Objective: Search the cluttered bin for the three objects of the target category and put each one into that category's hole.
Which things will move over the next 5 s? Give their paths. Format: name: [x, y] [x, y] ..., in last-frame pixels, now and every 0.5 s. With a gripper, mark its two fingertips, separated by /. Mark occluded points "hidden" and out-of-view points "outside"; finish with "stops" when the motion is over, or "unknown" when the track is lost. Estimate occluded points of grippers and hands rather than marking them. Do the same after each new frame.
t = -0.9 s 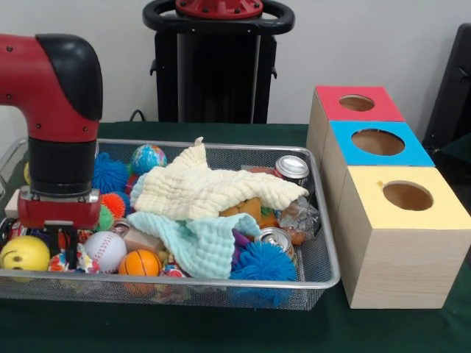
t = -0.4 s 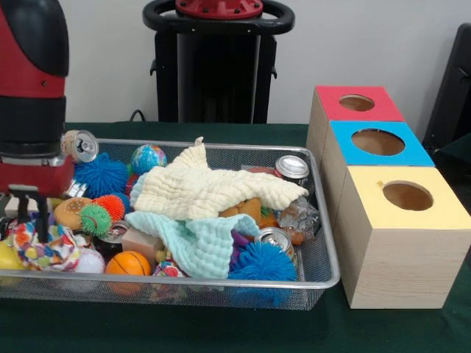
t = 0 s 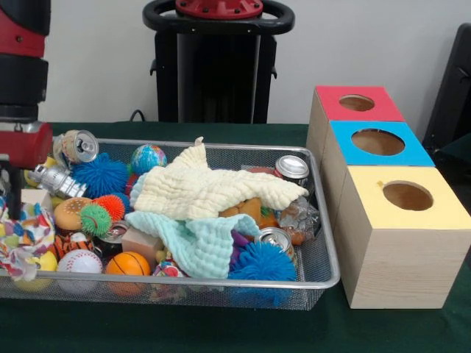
colorful polka-dot cloth: [18, 237] [50, 206] [106, 186] [112, 219] [92, 235] [86, 235] [86, 235] [86, 235] [83, 236] [73, 233] [68, 229]
yellow smiley ball: [33, 268] [34, 268] [34, 268] [34, 268] [34, 268] [34, 268] [34, 268] [34, 268] [31, 269] [23, 267] [18, 266]
white baseball: [80, 271] [80, 271] [80, 271] [80, 271] [80, 271] [80, 271] [80, 271] [80, 271] [76, 271] [67, 265] [61, 261]
orange spiky ball: [109, 209] [109, 209] [109, 209] [109, 209] [109, 209] [109, 209] [109, 209] [113, 210] [112, 219] hidden hidden
crushed black soda can: [112, 241] [112, 241] [112, 241] [112, 241] [112, 241] [112, 241] [112, 241] [112, 241] [110, 248] [106, 254] [104, 257]
toy hamburger: [74, 215] [74, 215] [74, 215] [74, 215] [74, 215] [74, 215] [74, 215] [74, 215] [72, 215] [67, 216] [64, 216]
gripper: [8, 227]/[6, 227] [3, 189]/outside [85, 168]/[83, 168] [119, 161]/[103, 160] [114, 158]/[80, 153] [118, 160]/[84, 156] [119, 192]/[88, 190] [125, 207]/[97, 206] [135, 224]/[108, 225] [123, 248]/[96, 248] [119, 254]/[91, 256]

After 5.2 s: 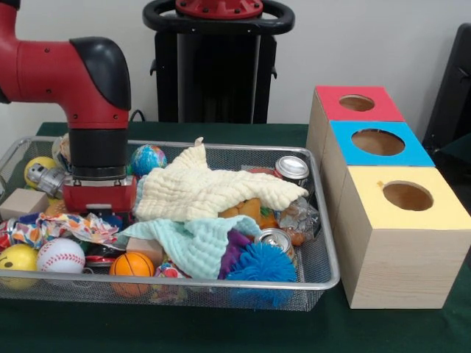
colorful polka-dot cloth: [68, 229] [71, 231] [50, 234] [42, 236] [29, 239] [15, 239] [12, 243] [11, 243] [10, 243] [10, 240] [10, 238]
yellow smiley ball: [18, 266] [21, 267] [14, 265] [6, 263] [0, 261] hidden hidden hidden hidden hidden hidden
white baseball: [61, 261] [65, 263] [58, 260] [49, 261] [38, 261] [29, 261] stops
small orange basketball: [132, 274] [138, 273] [141, 273] [137, 274] [133, 276] stops
mint green cloth: [192, 242] [191, 243] [185, 245] [177, 246] [161, 246] [152, 246] stops
cream cloth: [208, 188] [208, 188] [206, 190] [201, 193] [197, 195] stops
crushed black soda can: [104, 257] [107, 260] [104, 264] [97, 266] [88, 268] [83, 268] [79, 270] stops
toy hamburger: [64, 216] [64, 215] [62, 215] [61, 215] hidden [75, 214] stops
purple knobby ball: [230, 254] [228, 256] [224, 258] [220, 260] [215, 262] stops
gripper: [118, 256]/[90, 256] [107, 262]/[107, 262] [83, 284]/[83, 284] [72, 289]/[72, 289] [51, 289]/[51, 289] [53, 265]/[53, 265] [57, 261]/[57, 261] [59, 261]/[59, 261] [59, 261]/[59, 261] [55, 265]/[55, 265] [51, 269]/[51, 269]

